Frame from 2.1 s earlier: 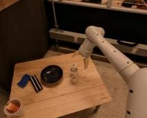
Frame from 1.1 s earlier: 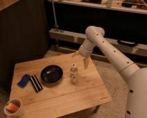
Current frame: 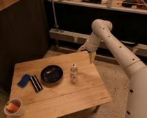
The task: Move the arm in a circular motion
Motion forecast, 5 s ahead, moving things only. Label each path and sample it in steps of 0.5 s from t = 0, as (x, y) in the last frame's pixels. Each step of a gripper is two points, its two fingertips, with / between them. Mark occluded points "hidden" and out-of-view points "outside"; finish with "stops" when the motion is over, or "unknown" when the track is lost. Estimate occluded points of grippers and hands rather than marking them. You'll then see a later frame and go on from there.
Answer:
robot's right gripper: (90, 63)/(78, 52) (96, 63)/(85, 51) (98, 68)/(86, 55) (96, 71)/(82, 58) (94, 72)/(79, 60) (93, 72)/(78, 60) (88, 76)/(71, 64) (79, 79)/(60, 68) (60, 72)/(39, 65) (52, 62)/(33, 55) (58, 59)/(41, 51)

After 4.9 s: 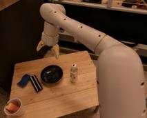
robot's right gripper: (56, 59)/(39, 51) (65, 59)/(49, 51) (73, 62)/(58, 52) (84, 67)/(71, 55) (100, 79)/(88, 64) (107, 93)/(92, 76) (97, 94)/(79, 79) (74, 89)/(54, 78) (57, 79)/(36, 71) (63, 65)/(46, 56) (74, 54)/(59, 45)

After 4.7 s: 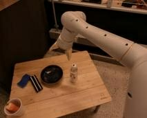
robot's right gripper: (67, 60)/(51, 51) (77, 52)/(62, 43) (79, 52)/(65, 43) (83, 55)/(70, 44) (95, 63)/(84, 51) (110, 78)/(99, 63) (115, 92)/(100, 75) (100, 95)/(82, 79) (76, 93)/(54, 83) (59, 84)/(36, 76) (65, 69)/(47, 60)

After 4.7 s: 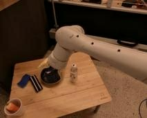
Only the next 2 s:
robot's right gripper: (60, 80)/(39, 70) (69, 64)/(51, 54) (79, 55)/(65, 45) (95, 57)/(83, 46) (109, 68)/(98, 55)

